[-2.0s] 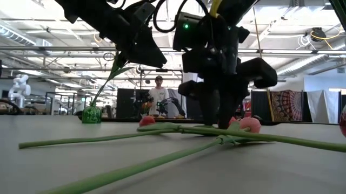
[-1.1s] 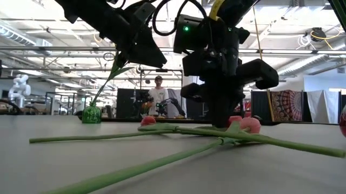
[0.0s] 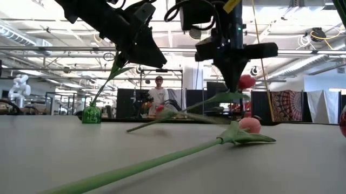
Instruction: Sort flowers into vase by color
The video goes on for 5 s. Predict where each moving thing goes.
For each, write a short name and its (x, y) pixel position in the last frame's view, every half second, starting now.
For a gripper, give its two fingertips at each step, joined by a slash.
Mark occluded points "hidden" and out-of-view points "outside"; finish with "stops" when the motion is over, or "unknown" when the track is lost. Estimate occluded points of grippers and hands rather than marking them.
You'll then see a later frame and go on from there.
red tulip with green stem: (203, 103) (215, 83) (223, 47) (227, 43) (230, 39) (215, 32) (200, 25) (198, 37) (189, 36) (185, 33) (183, 32)
red tulip with green stem: (187, 116) (162, 128) (157, 130) stops
robot's left gripper: (162, 65)/(166, 62) (162, 65)/(166, 62) (166, 60)/(169, 56) (175, 28)/(175, 25) (170, 12)/(170, 7) (170, 17)/(171, 13) (175, 22)/(175, 18) (182, 7)/(183, 2) (185, 32)/(186, 28) (185, 36)/(185, 32) (185, 35)/(185, 33)
robot's right gripper: (233, 91)/(233, 91) (240, 72)/(240, 72) (248, 37)/(248, 37) (260, 19)/(260, 19) (257, 40)/(257, 40) (232, 33)/(232, 33) (225, 30)/(225, 30) (224, 46)/(224, 46) (218, 43)/(218, 43) (214, 41)/(214, 41) (210, 39)/(210, 39)

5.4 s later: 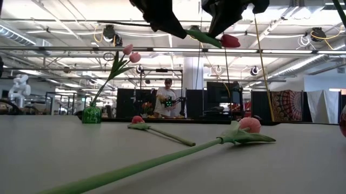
red tulip with green stem: (181, 31) (180, 35) (165, 20) hidden hidden (49, 8) (38, 8) (36, 12) (40, 16) (44, 17) (52, 19)
robot's left gripper: (183, 36)/(183, 36) (179, 40)/(179, 40) (165, 25)/(165, 24) outside outside outside outside outside outside outside outside
robot's right gripper: (210, 39)/(210, 39) (211, 28)/(208, 28) outside outside outside outside outside outside outside outside outside

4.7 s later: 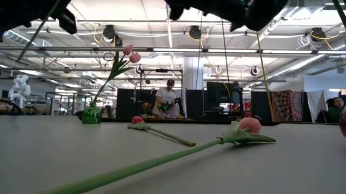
red tulip with green stem: (47, 18) (56, 19) (64, 21) (80, 22) (91, 25) (97, 43) (101, 46) (99, 44) (99, 46) (84, 44) (48, 37)
robot's left gripper: outside outside outside outside outside (120, 31)/(113, 22) (123, 9)/outside (122, 8)/outside (119, 7)/(118, 6) (114, 9)/(114, 8) (69, 1)/outside
robot's right gripper: outside outside outside outside outside outside outside outside outside outside/(113, 6) (126, 2)/(126, 11)

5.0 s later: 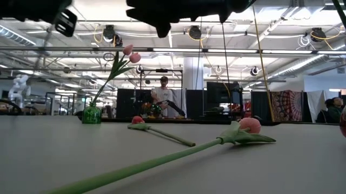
robot's left gripper: (69, 1)/outside outside outside outside outside outside outside outside outside outside outside
robot's right gripper: (126, 2)/(126, 11) (137, 23)/(137, 33) (137, 20)/(137, 31) stops

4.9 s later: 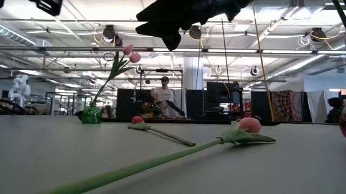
robot's left gripper: outside (91, 20)/(88, 14) (100, 43)/(100, 41) (106, 62)/(108, 60) (110, 73)/(112, 70) (110, 78)/(112, 76) stops
robot's right gripper: (137, 20)/(137, 31) (137, 20)/(137, 31) (137, 20)/(137, 31) (137, 20)/(137, 31) (138, 22)/(137, 31) (135, 16)/(134, 25) (132, 9)/(133, 24) (144, 47)/(149, 58) (151, 72)/(158, 80) (149, 107)/(156, 113) (139, 122)/(147, 129)

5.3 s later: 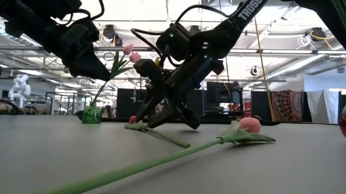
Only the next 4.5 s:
red tulip with green stem: (152, 131) (159, 132) (150, 116) (148, 73) (143, 26) (135, 19) (134, 22) (132, 23) (130, 24) (129, 26)
robot's left gripper: (109, 79)/(110, 75) (109, 79)/(110, 75) (115, 69)/(116, 64) (118, 37)/(117, 30) outside outside outside outside outside outside
robot's right gripper: (136, 121)/(144, 128) (140, 125)/(141, 126) (133, 108)/(133, 108) (143, 68)/(143, 68) (138, 8)/(138, 8) outside outside outside outside outside/(131, 2)

